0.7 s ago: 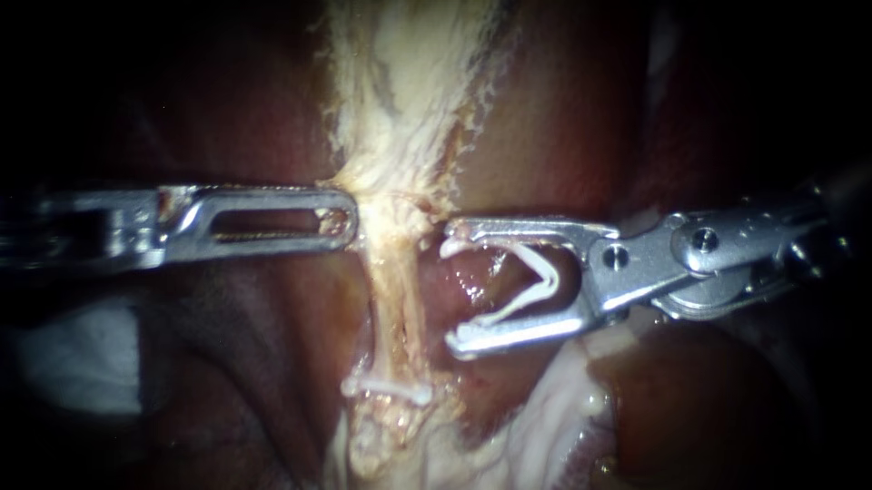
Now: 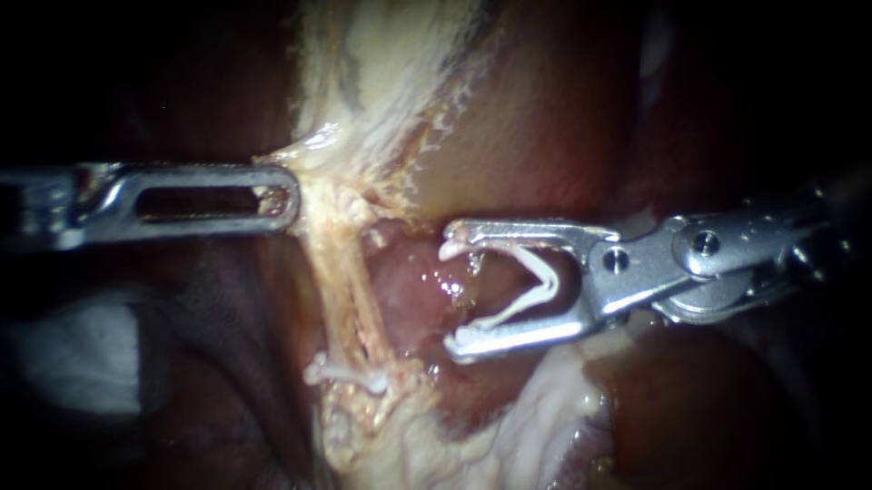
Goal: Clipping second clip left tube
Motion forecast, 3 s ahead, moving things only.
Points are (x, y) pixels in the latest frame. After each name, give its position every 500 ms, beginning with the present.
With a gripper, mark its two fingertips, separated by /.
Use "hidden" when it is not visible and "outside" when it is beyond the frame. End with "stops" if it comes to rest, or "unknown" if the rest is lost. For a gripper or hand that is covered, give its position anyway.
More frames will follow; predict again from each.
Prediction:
white surgical clip: (505, 290) (451, 327) (404, 350) (379, 361) (361, 370) (353, 376) (335, 380)
left gripper: (300, 197)/(293, 193) (294, 203)/(287, 199) (292, 207)/(285, 203) (297, 213)/(290, 209) (302, 218)/(295, 213) stops
right gripper: (446, 233)/(448, 351) (396, 271)/(394, 382) (355, 304)/(355, 404) (332, 319)/(331, 414) (316, 331)/(312, 422) (307, 342)/(301, 429) (287, 373)/(285, 399)

